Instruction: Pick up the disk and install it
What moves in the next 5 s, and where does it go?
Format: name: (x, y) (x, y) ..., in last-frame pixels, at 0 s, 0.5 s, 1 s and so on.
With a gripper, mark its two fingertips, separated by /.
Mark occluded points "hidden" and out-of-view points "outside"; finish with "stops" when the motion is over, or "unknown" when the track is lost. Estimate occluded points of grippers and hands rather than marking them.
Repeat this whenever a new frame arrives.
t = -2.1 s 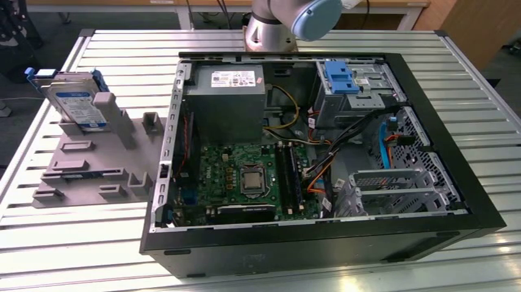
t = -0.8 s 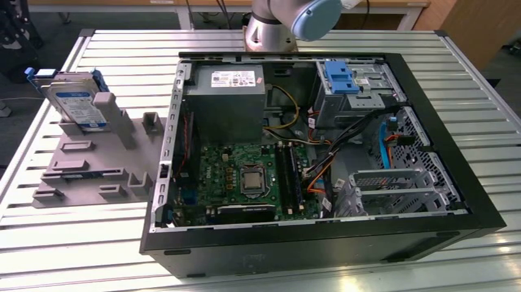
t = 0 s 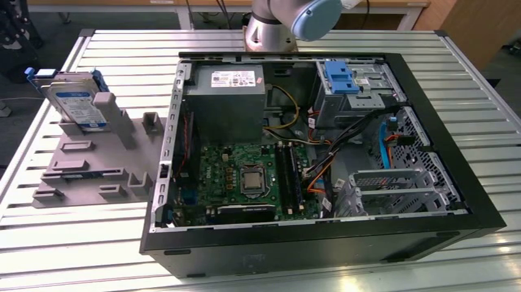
gripper: (34, 58)/(34, 58) (34, 58)/(34, 58) (35, 57)/(33, 60) (38, 53)/(29, 64) (40, 49)/(26, 66) (39, 52)/(26, 69) (42, 55)/(30, 72) (46, 58)/(33, 75) stops

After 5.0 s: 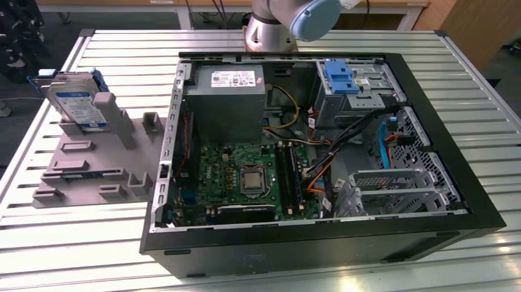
gripper: (48, 58)/(35, 75) (48, 59)/(36, 75) (48, 59)/(36, 75) (50, 61)/(38, 78) (52, 65)/(41, 82) (53, 68)/(43, 85) (57, 75)/(48, 92) (58, 77)/(49, 94) stops

